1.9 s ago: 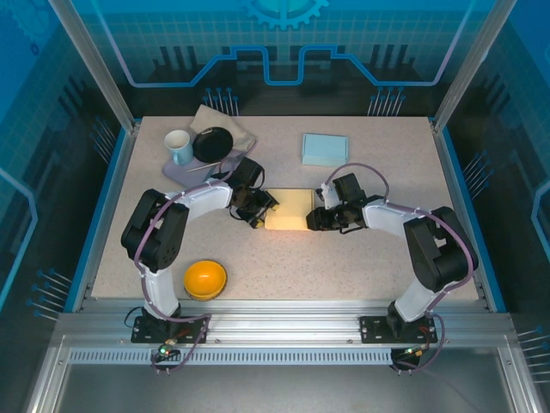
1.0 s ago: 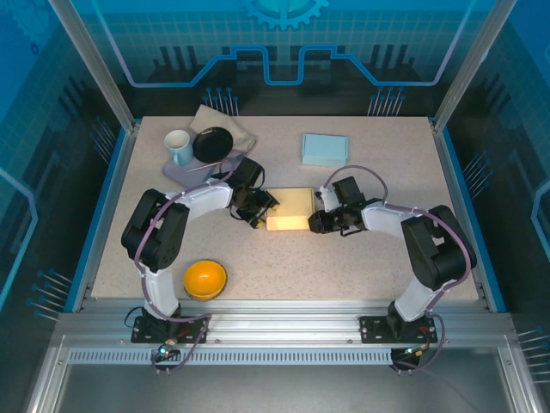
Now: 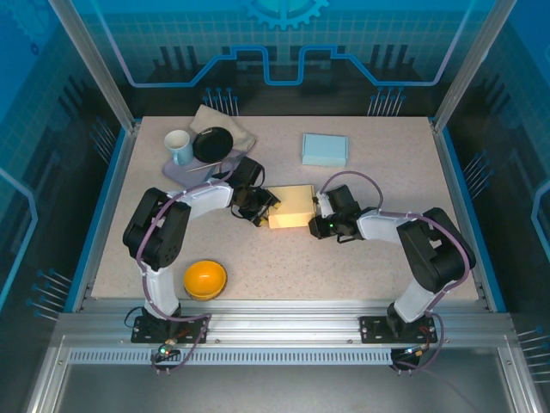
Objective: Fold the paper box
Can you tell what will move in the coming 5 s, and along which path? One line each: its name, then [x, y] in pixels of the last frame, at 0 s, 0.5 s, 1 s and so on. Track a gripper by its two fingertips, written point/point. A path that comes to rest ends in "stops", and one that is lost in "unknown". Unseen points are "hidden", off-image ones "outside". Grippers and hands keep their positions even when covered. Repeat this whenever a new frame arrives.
robot's left gripper: [266, 221]/[276, 209] [269, 219]/[279, 208] [268, 219]/[278, 208] [268, 219]/[278, 208] [268, 219]/[277, 208] [267, 219]/[276, 208] [266, 221]/[276, 210] [265, 221]/[276, 210] [266, 221]/[277, 210] [264, 221]/[275, 210] [265, 181]/[280, 173]
robot's right gripper: [311, 227]/[315, 227] [311, 227]/[314, 226] [311, 226]/[316, 225] [317, 219]/[318, 219] [317, 215]/[318, 215] [316, 207]/[317, 207] [308, 209]/[311, 208] [289, 227]/[291, 226] [276, 228]/[278, 228] [296, 223]/[297, 223] [321, 219]/[321, 219]

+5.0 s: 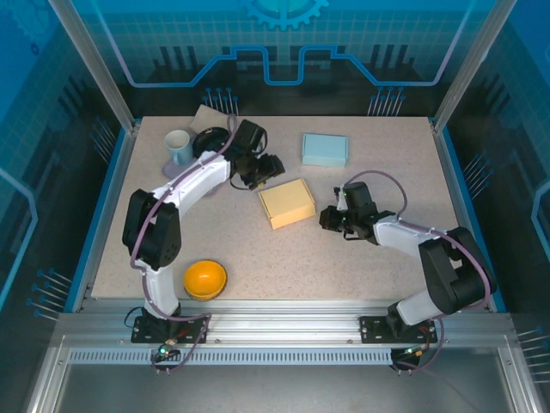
yellow paper box: [287, 204] [288, 205] [289, 205] [290, 206] [292, 209] [293, 211] [297, 213] [300, 213] [301, 213] [303, 211] [308, 208]
robot's left gripper: [265, 182]/[280, 174] [278, 178]/[291, 175] [289, 182]/[300, 180] [294, 187]/[304, 185] [287, 195]/[297, 189] [267, 201]/[279, 193] [273, 220]/[285, 213] [276, 221]/[286, 213] [260, 209]/[273, 200] [269, 235]/[283, 225] [284, 220]/[295, 211]
robot's right gripper: [321, 219]/[321, 219] [317, 222]/[317, 222] [315, 213]/[315, 213] [314, 212]/[314, 212] [324, 205]/[324, 205] [330, 218]/[330, 218] [306, 240]/[306, 240] [304, 237]/[304, 237] [316, 234]/[320, 236] [320, 189]/[334, 186] [320, 198]/[330, 196]

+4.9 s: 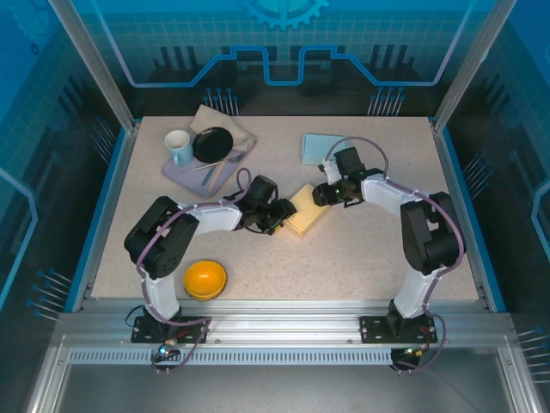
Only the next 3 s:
yellow paper box: [305, 210] [317, 200] [321, 194] [319, 193] stops
robot's left gripper: [282, 225]/[294, 214] [294, 193]/[305, 184] [292, 192]/[305, 183] [239, 169]/[263, 155] [176, 196]/[206, 191] [169, 200]/[197, 195] [175, 196]/[204, 194]
robot's right gripper: [316, 198]/[327, 196] [333, 203]/[343, 205] [335, 192]/[348, 195] [370, 179]/[385, 184] [369, 192]/[398, 195] [358, 195]/[387, 192] [357, 194]/[386, 192]

